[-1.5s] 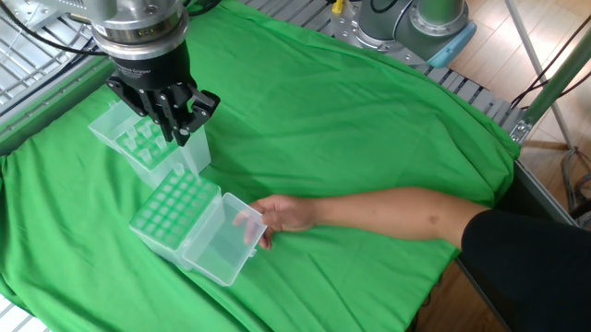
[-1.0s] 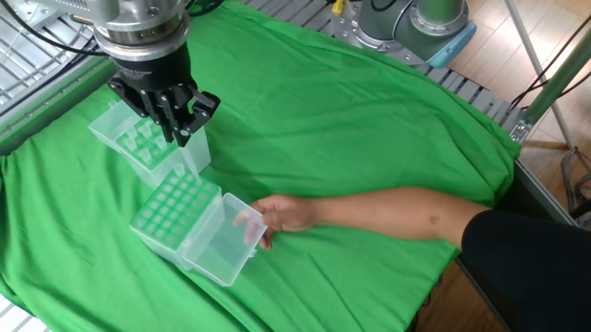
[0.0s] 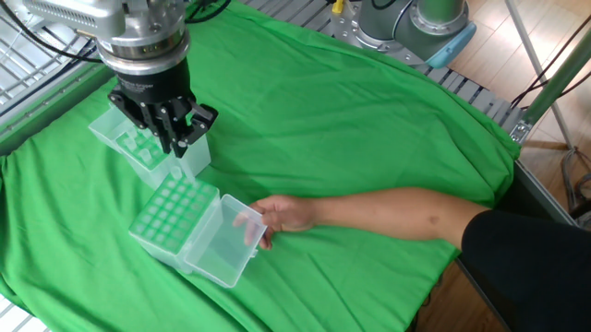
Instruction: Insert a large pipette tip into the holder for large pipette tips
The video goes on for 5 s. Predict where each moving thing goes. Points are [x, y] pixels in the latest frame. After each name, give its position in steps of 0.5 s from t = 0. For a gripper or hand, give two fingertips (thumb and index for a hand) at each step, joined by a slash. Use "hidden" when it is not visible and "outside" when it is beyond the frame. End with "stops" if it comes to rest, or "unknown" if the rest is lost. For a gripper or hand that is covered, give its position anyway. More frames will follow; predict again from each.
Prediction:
clear tip box with green rack: [196, 231] [197, 231] [197, 231] [202, 225] [206, 222] stops
large translucent pipette tip: [186, 168] [194, 180] [202, 192] [212, 189] [218, 186] stops
human hand: [261, 219]/[234, 223] [263, 220]/[236, 224] [265, 221]/[238, 225] [267, 225]/[243, 221] [271, 227]/[240, 219] [272, 225]/[240, 222] [269, 220]/[238, 227] stops
gripper: [178, 149]/[177, 149] [189, 158]/[170, 153] [190, 158]/[171, 154] [183, 158]/[166, 154] [169, 150]/[150, 144] [171, 147]/[150, 142] [183, 156]/[161, 150] [182, 191]/[157, 183] [178, 205]/[152, 197] [177, 208]/[152, 201] [183, 190]/[157, 184]

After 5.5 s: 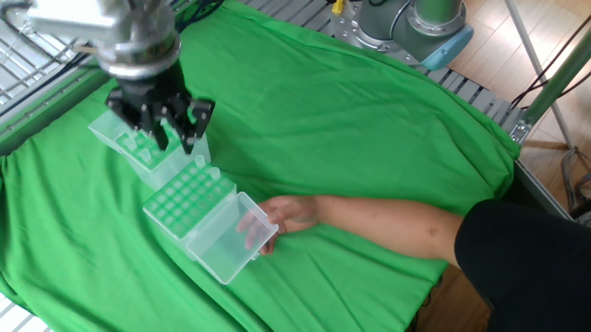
gripper: [192, 148]/[167, 145] [194, 127]/[169, 125] [189, 124]/[166, 121] [183, 129]/[161, 126] [182, 127]/[159, 124] [196, 108]/[174, 105] [196, 115]/[175, 112] [188, 120]/[167, 116] [183, 127]/[162, 124] [185, 131]/[164, 128] [186, 132]/[166, 129]

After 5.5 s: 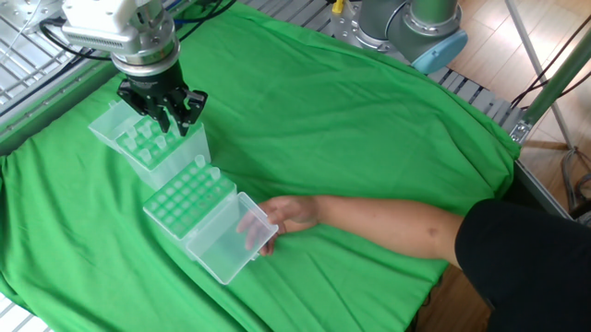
large translucent pipette tip: [182, 144] [182, 144] [181, 144] [180, 143] [177, 132] [174, 115] [174, 104] [164, 113] [153, 124] [153, 107] [156, 95]
gripper: [187, 133]/[169, 130] [185, 134]/[171, 132] [182, 134]/[173, 133] [176, 130]/[172, 129] [173, 121]/[169, 120] [169, 102]/[165, 101] [168, 87]/[165, 86] [163, 95]/[160, 94] [149, 104]/[146, 103] [147, 87]/[145, 87] [149, 72]/[147, 72]

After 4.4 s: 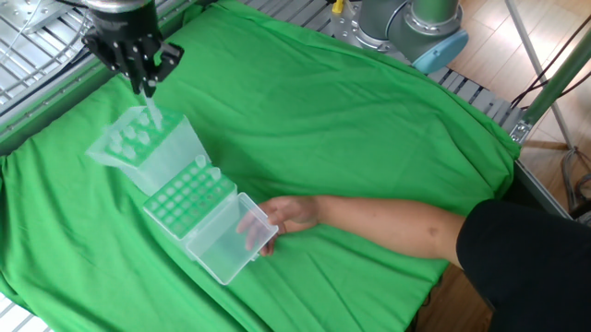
large translucent pipette tip: [152, 109] [155, 97] [161, 93] [166, 95] [172, 98] [176, 120] [181, 143] [187, 161] [196, 171] [202, 179] [203, 174]
gripper: [149, 93]/[146, 92] [148, 76]/[146, 75] [153, 69]/[151, 68] [158, 73]/[156, 72] [162, 67]/[162, 67] [168, 74]/[167, 74] [168, 107]/[167, 107] [182, 142]/[181, 142] [192, 158]/[192, 157] [197, 157]/[197, 157] [199, 151]/[198, 151]

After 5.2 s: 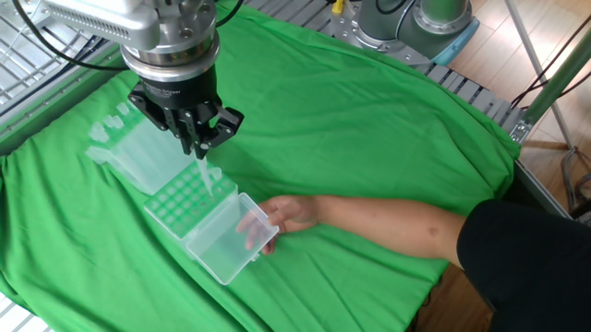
large translucent pipette tip: [203, 172] [203, 172] [202, 175] [201, 182] [208, 198] [212, 207] stops
human hand: [269, 219]/[236, 230] [269, 219]/[236, 230] [269, 219]/[236, 230] [269, 219]/[236, 230] [269, 219]/[236, 230] [268, 221]/[237, 228] [259, 211]/[232, 208] [245, 194]/[224, 178] [231, 178]/[215, 147] [241, 186]/[226, 163] [257, 201]/[242, 191]
gripper: [199, 149]/[198, 148] [199, 148]/[198, 148] [198, 153]/[198, 153] [199, 160]/[197, 159] [211, 173]/[187, 166] [205, 173]/[186, 167] [182, 159]/[161, 154] [176, 156]/[153, 154] [173, 164]/[150, 162] [181, 160]/[162, 155] [174, 146]/[154, 139]

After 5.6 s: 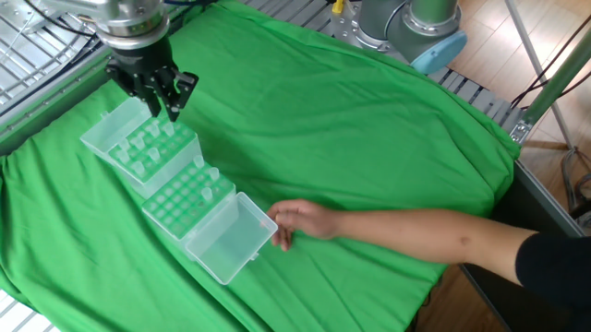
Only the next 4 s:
gripper: [177, 118]/[159, 114] [183, 116]/[166, 112] [185, 121]/[167, 116] [184, 125]/[166, 121] [182, 129]/[164, 125] [180, 129]/[161, 125] [179, 131]/[161, 128] [179, 135]/[161, 132] [174, 138]/[163, 135]

